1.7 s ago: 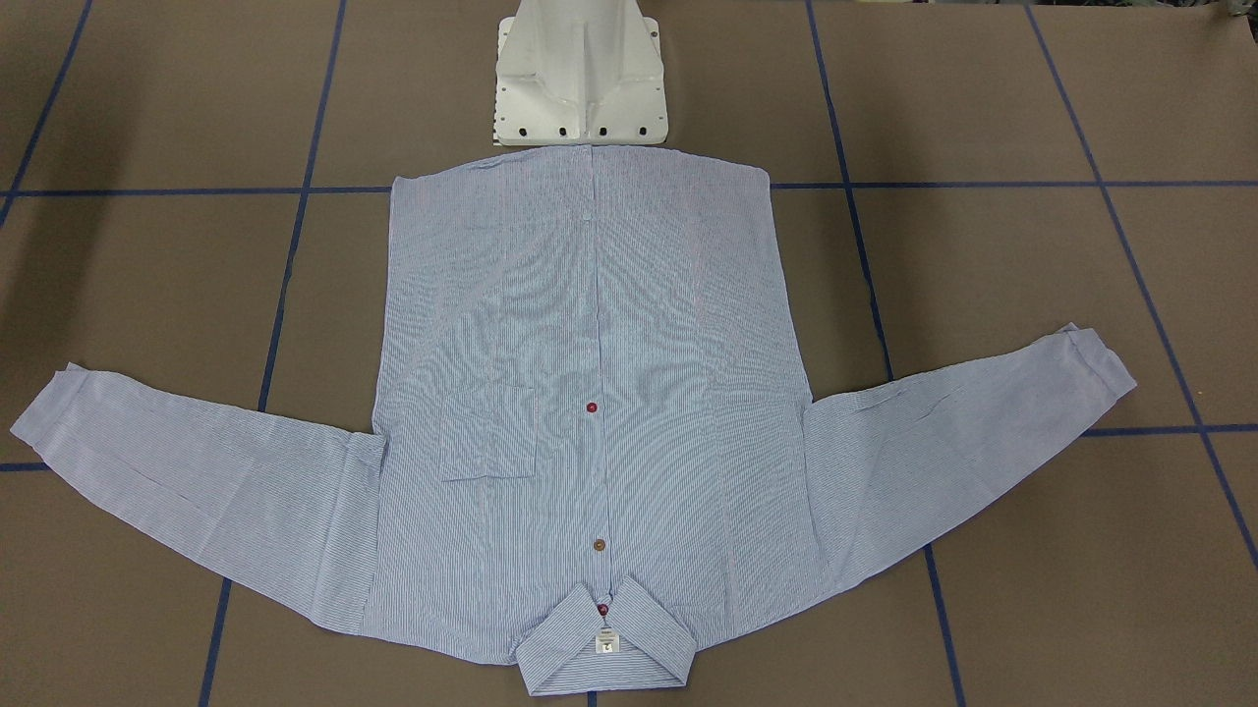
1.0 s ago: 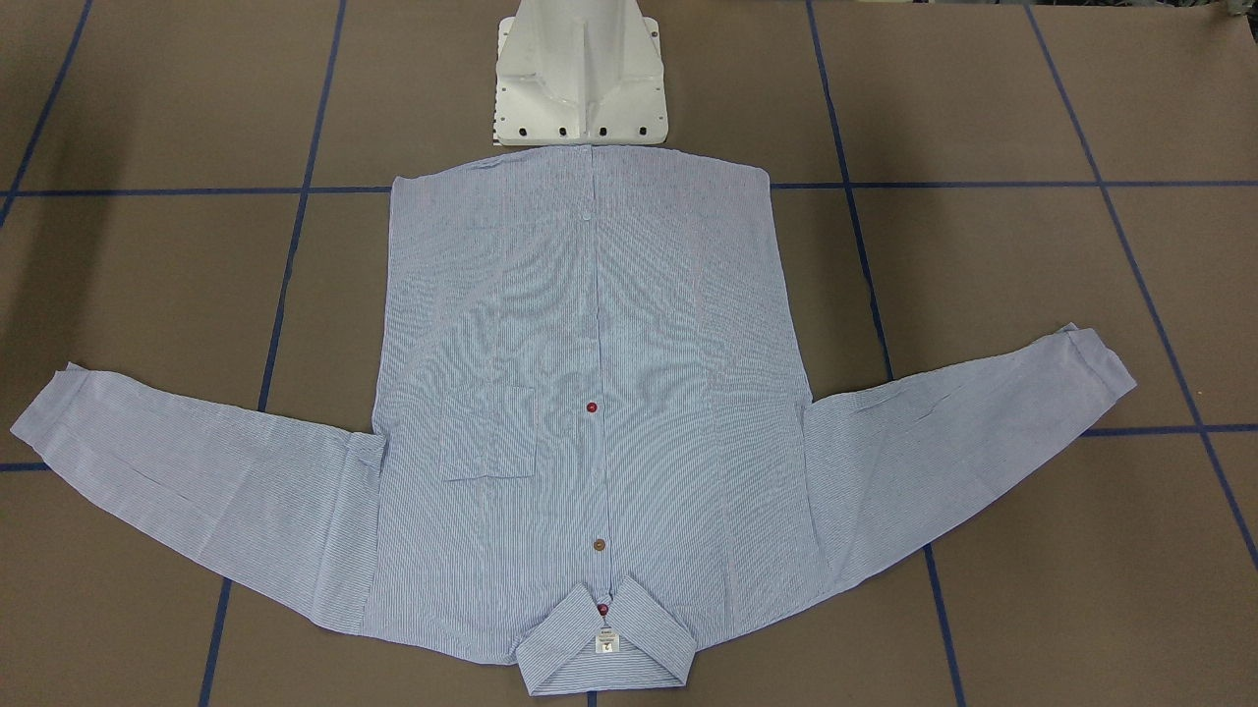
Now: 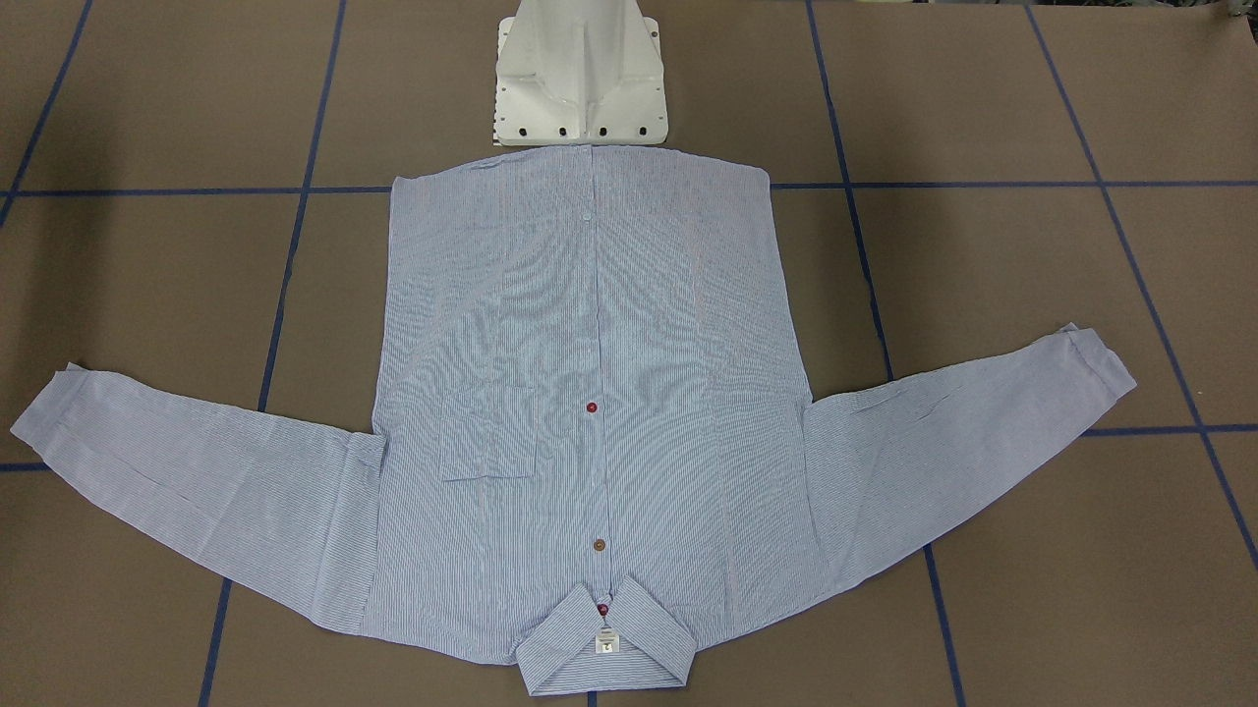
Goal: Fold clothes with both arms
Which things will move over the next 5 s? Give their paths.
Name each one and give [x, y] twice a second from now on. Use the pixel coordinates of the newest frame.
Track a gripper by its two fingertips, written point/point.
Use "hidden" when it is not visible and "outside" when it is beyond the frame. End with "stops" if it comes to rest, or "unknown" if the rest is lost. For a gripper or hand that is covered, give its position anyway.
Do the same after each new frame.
light blue striped shirt: [588, 420] [588, 420] [588, 420] [588, 420] [588, 420] [588, 420] [588, 420] [588, 420] [597, 421] [613, 421] [629, 422]
robot's right gripper: outside outside outside [29, 360]/outside [60, 369]/[31, 363] [69, 373]/[40, 366] [75, 375]/[46, 368] [67, 374]/[62, 373] [70, 372]/[70, 372] [170, 392]/[170, 392] [446, 392]/[446, 392]

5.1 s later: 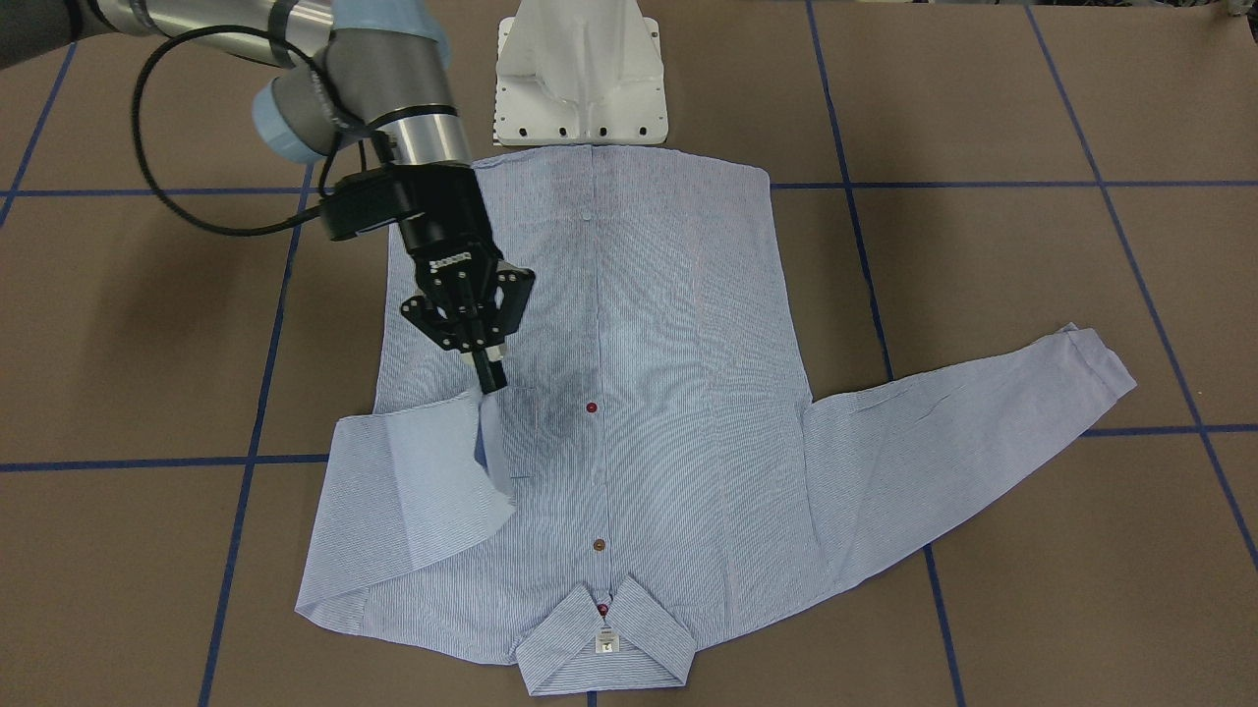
robot's left gripper: outside outside outside outside outside outside outside/[1214, 270] [1226, 318]/[1157, 291] [1150, 334]/[1092, 317] [1094, 339]/[1048, 330] [1097, 334]/[1051, 326]
robot's right gripper: [496, 393]/[496, 393] [640, 428]/[640, 428] [698, 420]/[698, 420] [729, 401]/[729, 401] [745, 396]/[701, 388] [630, 414]/[540, 400] [315, 338]/[212, 347] [87, 280]/outside outside stops

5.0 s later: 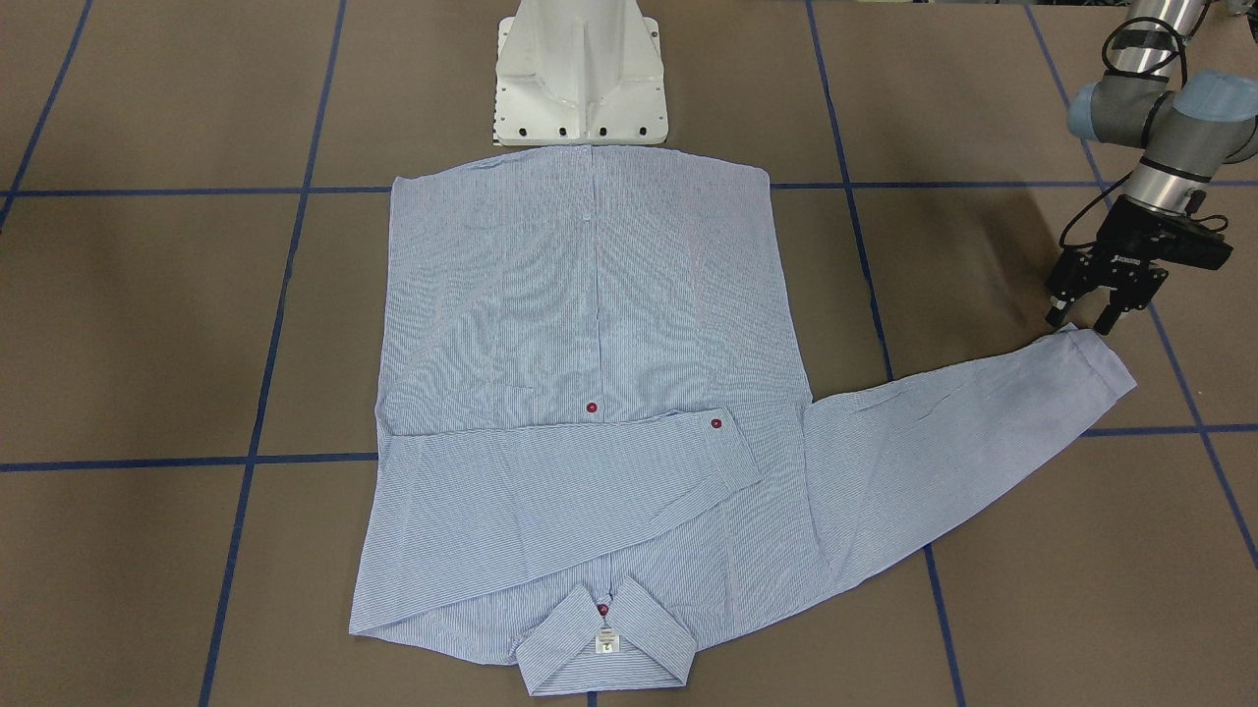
light blue striped shirt: [645, 418] [645, 418] [645, 417] [645, 416] [619, 416] [608, 416] [601, 415] stops
robot's left gripper: [1097, 334]/[1051, 326] [1087, 338]/[1056, 332] [1069, 330]/[1069, 330] [1047, 309]/[1046, 309] [888, 294]/[888, 293] [656, 315]/[655, 314] [582, 359]/[581, 359] [516, 365]/[515, 364] [526, 348]/[467, 321] [595, 303]/[527, 270] [705, 242]/[638, 209]
robot's right gripper: outside outside outside outside outside outside outside outside outside [89, 243]/[7, 264] [255, 185]/[183, 195]

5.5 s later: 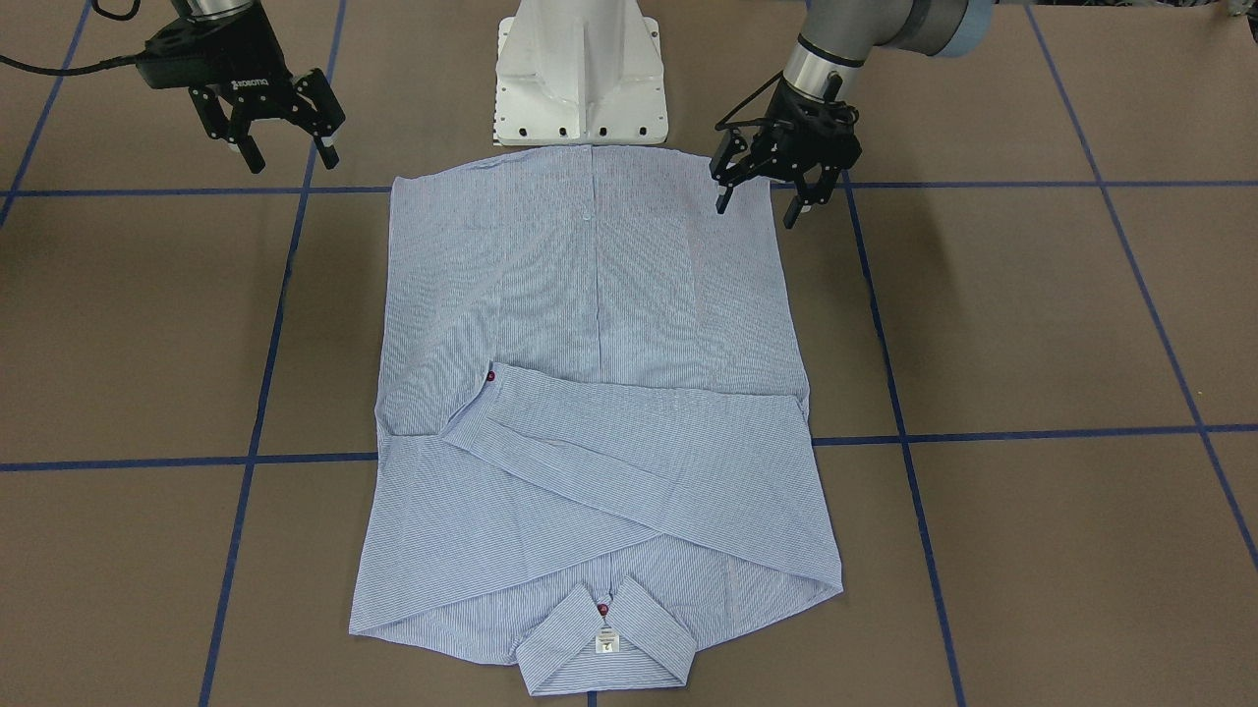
robot's left gripper: [783, 227]/[721, 213] [782, 205]/[726, 200] [778, 192]/[728, 189] [769, 185]/[730, 183] [772, 184]/[735, 183] [768, 182]/[737, 181] [751, 179]/[748, 178] [743, 169]/[742, 169] [734, 162]/[733, 162] stops
robot's right gripper: [332, 169]/[264, 173] [340, 169]/[273, 173] [341, 169]/[273, 173] [341, 169]/[273, 173] [341, 169]/[274, 173] [341, 169]/[274, 173] [341, 169]/[274, 173] [341, 170]/[274, 174] [357, 170]/[294, 173] [370, 178]/[326, 178] [378, 179]/[369, 178]

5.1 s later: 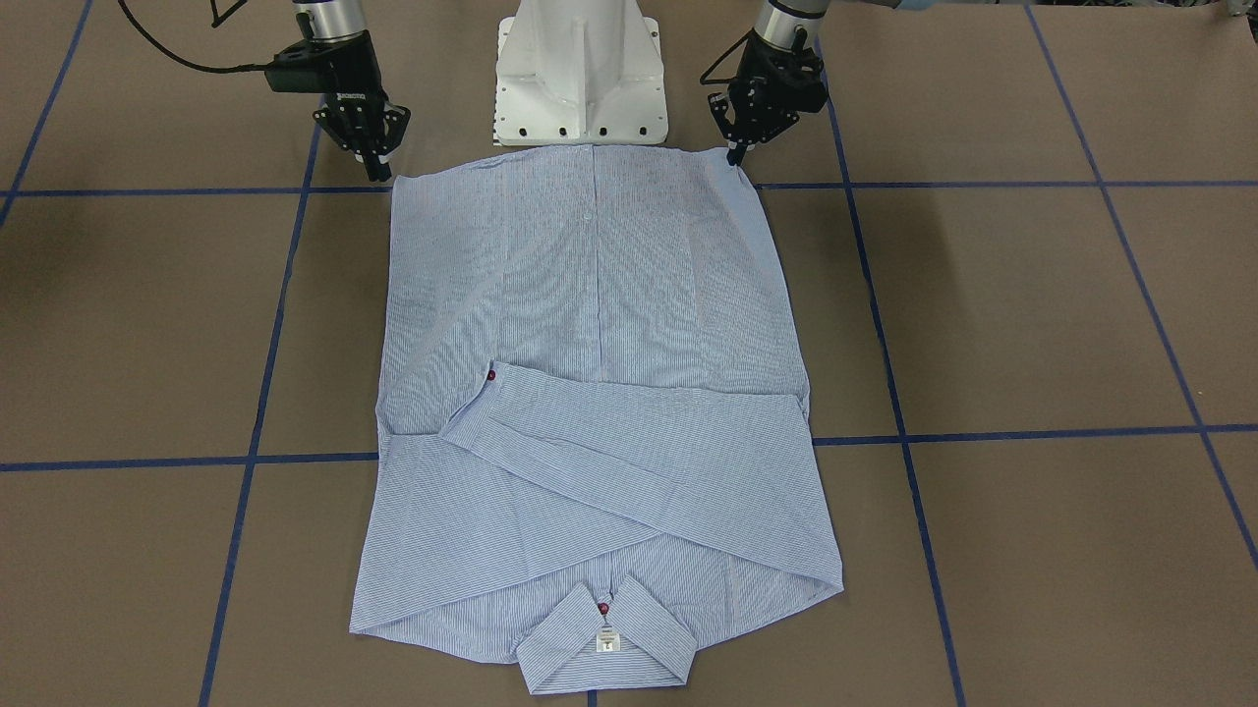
light blue striped shirt: [596, 412] [596, 412] [596, 412] [596, 412] [596, 410] [596, 409] [595, 355] [594, 295] [596, 340] [599, 385] [599, 407]
robot's left gripper: [733, 165]/[732, 165] [733, 166]/[732, 166] [733, 167]/[733, 166] [734, 167]/[733, 167] [733, 167]/[733, 167] [727, 157]/[726, 157] [714, 66]/[714, 66] [742, 31]/[741, 31] [734, 119]/[733, 119] [773, 210]/[772, 210] [785, 345]/[784, 345]
robot's right gripper: [386, 182]/[376, 181] [402, 190]/[390, 189] [406, 188]/[388, 186] [412, 188]/[393, 186] [405, 187]/[401, 186] [415, 173]/[414, 173] [397, 76]/[396, 76] [396, 58]/[395, 58] [367, 112]/[366, 112] [379, 235]/[378, 235] [368, 358]/[367, 357]

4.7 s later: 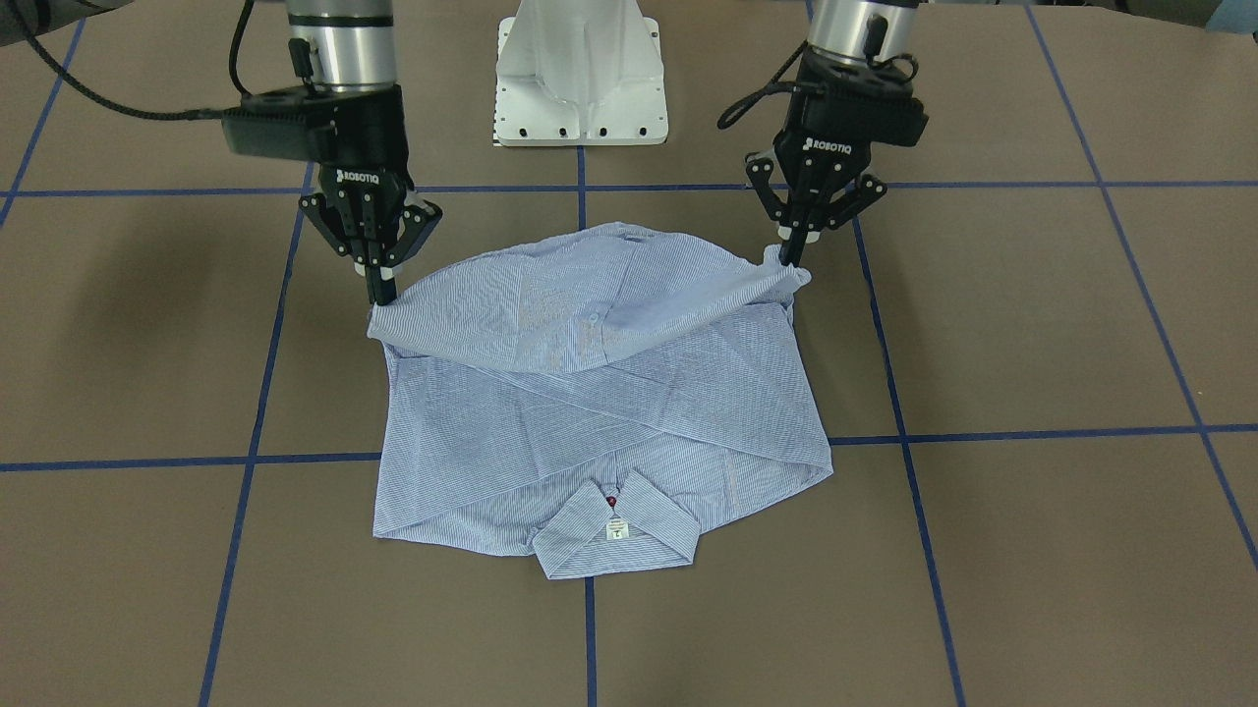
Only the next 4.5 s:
light blue striped shirt: [600, 403] [599, 410] [598, 418] [598, 426] stops
robot's left gripper: [787, 264]/[787, 264] [779, 393]/[779, 393] [791, 450]/[790, 450] [811, 470]/[810, 470] [827, 474]/[811, 471] [895, 448]/[823, 418] [867, 344]/[798, 313] [813, 302]/[753, 279] [802, 302]/[745, 286] [793, 310]/[753, 300]
robot's right gripper: [384, 303]/[383, 302] [367, 386]/[366, 386] [369, 455]/[368, 455] [353, 490]/[351, 490] [361, 493]/[359, 493] [383, 472]/[323, 462] [376, 444]/[295, 434] [381, 439]/[300, 430] stops

